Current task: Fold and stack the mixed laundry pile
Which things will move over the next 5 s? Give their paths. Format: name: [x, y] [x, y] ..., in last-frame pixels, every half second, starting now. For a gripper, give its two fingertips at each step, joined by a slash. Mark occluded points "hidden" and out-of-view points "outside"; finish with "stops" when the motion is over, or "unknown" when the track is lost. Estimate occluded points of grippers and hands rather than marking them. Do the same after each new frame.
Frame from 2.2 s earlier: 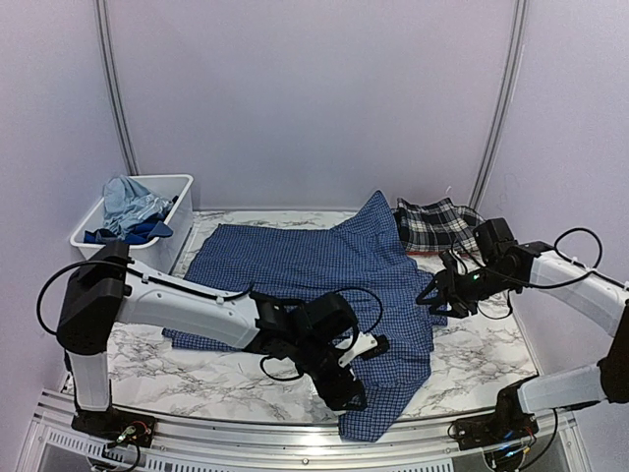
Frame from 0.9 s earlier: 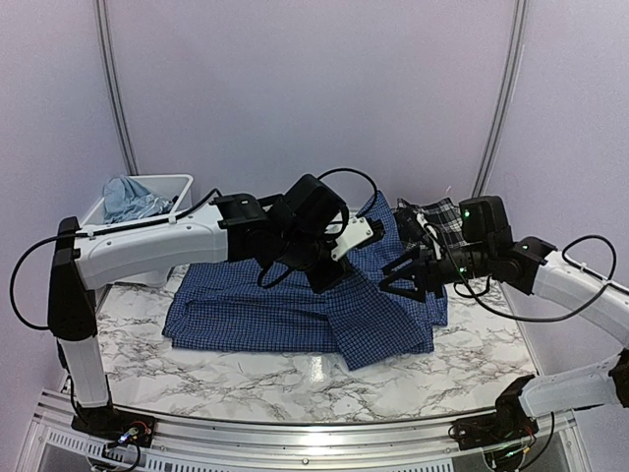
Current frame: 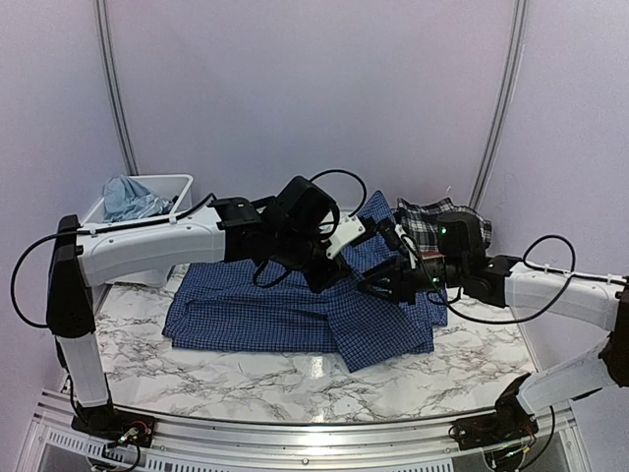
robot's left gripper: [347, 273]/[347, 273] [276, 220]/[308, 239] [223, 219]/[261, 226] [216, 230]/[254, 235] [199, 238]/[236, 238] [177, 257]/[213, 249] [178, 280]/[213, 274] [197, 282]/[228, 277] [228, 297]/[253, 279] [241, 313]/[263, 293] [239, 313]/[259, 292]
robot's right gripper: [357, 288]/[360, 281] [356, 216]/[356, 216] [357, 170]/[357, 170] [354, 174]/[354, 174] [316, 233]/[316, 233] [274, 268]/[274, 268] [255, 291]/[270, 279] [305, 286]/[316, 285] [291, 318]/[301, 317] [291, 328]/[300, 325] [289, 349]/[296, 344]

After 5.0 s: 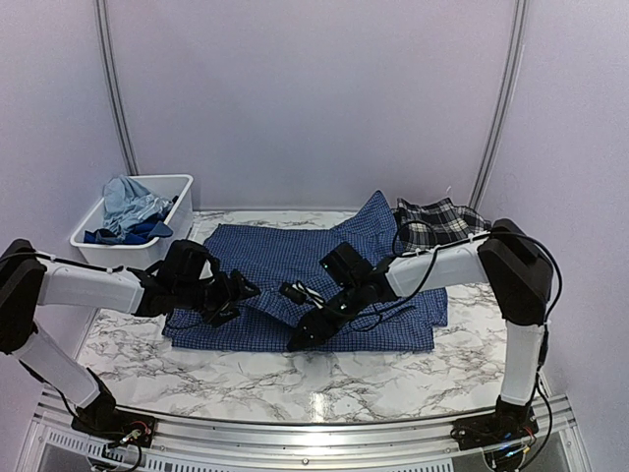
blue checked shirt: [313, 287] [313, 287] [313, 287] [313, 287] [313, 287] [313, 287] [313, 292] [313, 299] [314, 317] [314, 319] [314, 327]
robot's left gripper: [240, 312]/[259, 292] [241, 312]/[262, 291] [248, 307]/[269, 284] [240, 320]/[256, 304] [268, 281]/[268, 281] [247, 297]/[247, 297] [206, 287]/[236, 287] [203, 332]/[229, 330] [199, 343]/[236, 340] [200, 331]/[237, 331] [193, 350]/[228, 351]
robot's right gripper: [289, 349]/[296, 344] [290, 305]/[296, 303] [273, 307]/[279, 306] [265, 324]/[270, 321] [355, 294]/[364, 294] [376, 303]/[386, 303] [380, 310]/[390, 311] [384, 335]/[395, 336] [399, 337]/[411, 339] [384, 333]/[395, 335] [389, 357]/[400, 359]

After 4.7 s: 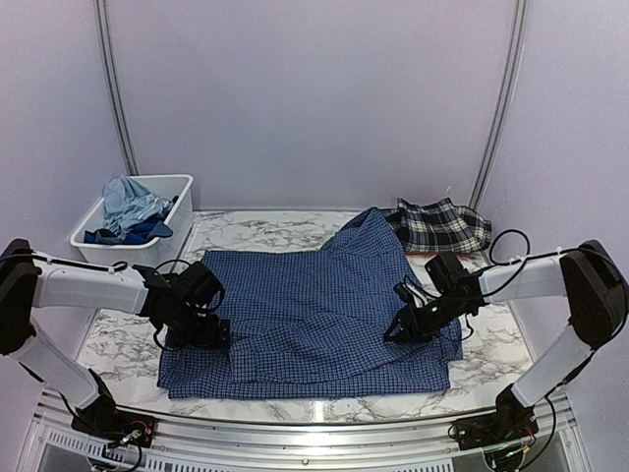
blue checked shirt: [314, 320] [314, 331] stops
robot's left gripper: [192, 343]/[228, 345] [197, 328]/[233, 327] [204, 260]/[238, 254] [201, 255]/[234, 249] [197, 258]/[228, 250] [196, 252]/[219, 251] [206, 256]/[219, 258] [208, 253]/[218, 254] [209, 254]/[217, 255] [213, 252]/[213, 252] [199, 241]/[199, 241]
robot's right gripper: [386, 340]/[396, 342] [397, 326]/[409, 330] [382, 227]/[395, 228] [391, 239]/[403, 239] [391, 250]/[396, 249] [389, 236]/[389, 236] [388, 237]/[388, 237] [388, 234]/[388, 234] [387, 235]/[387, 235] [387, 229]/[387, 229] [396, 227]/[396, 227]

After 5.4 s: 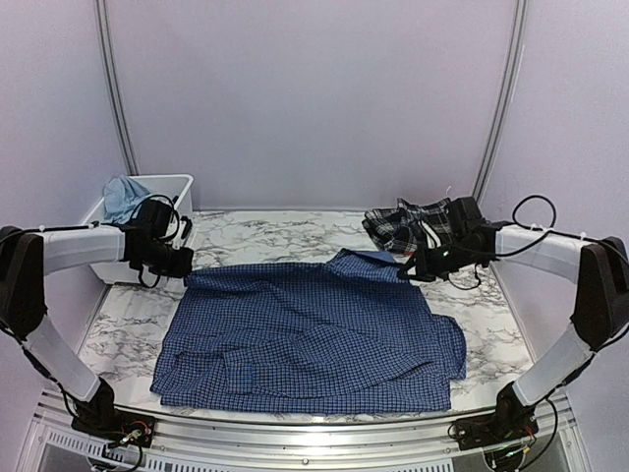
blue checked shirt: [311, 338] [314, 330] [318, 322] [320, 327] [320, 336] [320, 337] [321, 336] [321, 332] stops
robot's left gripper: [190, 269]/[190, 269] [205, 302]/[205, 302] [210, 253]/[210, 253] [203, 257]/[203, 257] [199, 293]/[199, 293] [199, 296]/[200, 296] [202, 298]/[203, 299] [206, 263]/[206, 263] [203, 279]/[203, 279] [205, 264]/[206, 264] [207, 271]/[207, 271]
robot's right gripper: [397, 275]/[397, 275] [400, 309]/[400, 309] [411, 247]/[411, 247] [423, 264]/[423, 264] [422, 303]/[422, 303] [420, 313]/[420, 313] [412, 276]/[412, 276] [413, 255]/[413, 255] [412, 262]/[412, 262] [411, 247]/[411, 247] [412, 254]/[412, 254]

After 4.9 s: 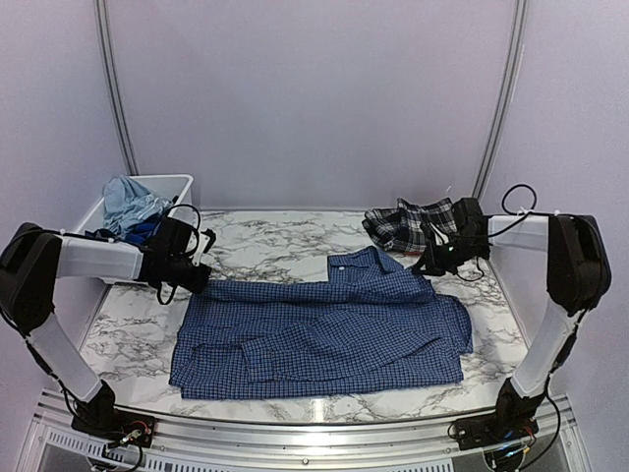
robot's left gripper: [205, 277]/[206, 277] [208, 254]/[209, 254] [216, 281]/[217, 281] [206, 285]/[209, 288] [186, 256]/[216, 274] [191, 250]/[223, 259] [194, 261]/[225, 268] [192, 260]/[224, 269] [193, 264]/[224, 273] [195, 277]/[223, 288] [191, 280]/[216, 293]
robot's right gripper: [414, 271]/[414, 271] [410, 228]/[410, 228] [414, 270]/[414, 270] [414, 263]/[414, 263] [411, 307]/[423, 309] [429, 278]/[434, 282] [420, 291]/[426, 294] [420, 300]/[429, 305] [418, 294]/[418, 294] [425, 290]/[425, 290] [428, 293]/[432, 294]

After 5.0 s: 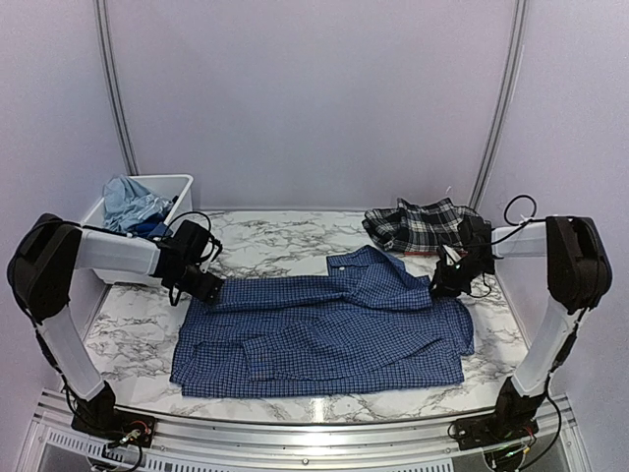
robot's left gripper: [190, 278]/[216, 292] [209, 267]/[231, 285] [224, 299]/[231, 309] [214, 295]/[214, 295] [204, 268]/[217, 284] [227, 296]/[238, 313] [234, 321]/[243, 338] [226, 333]/[233, 344] [219, 342]/[224, 350] [218, 343]/[218, 343] [215, 339]/[215, 339]
robot's right gripper: [428, 292]/[434, 293] [419, 272]/[429, 277] [418, 300]/[419, 300] [422, 305]/[422, 305] [423, 277]/[432, 281] [431, 325]/[440, 329] [424, 335]/[431, 337] [424, 337]/[426, 338] [425, 336]/[425, 336] [428, 330]/[428, 330] [429, 327]/[429, 327]

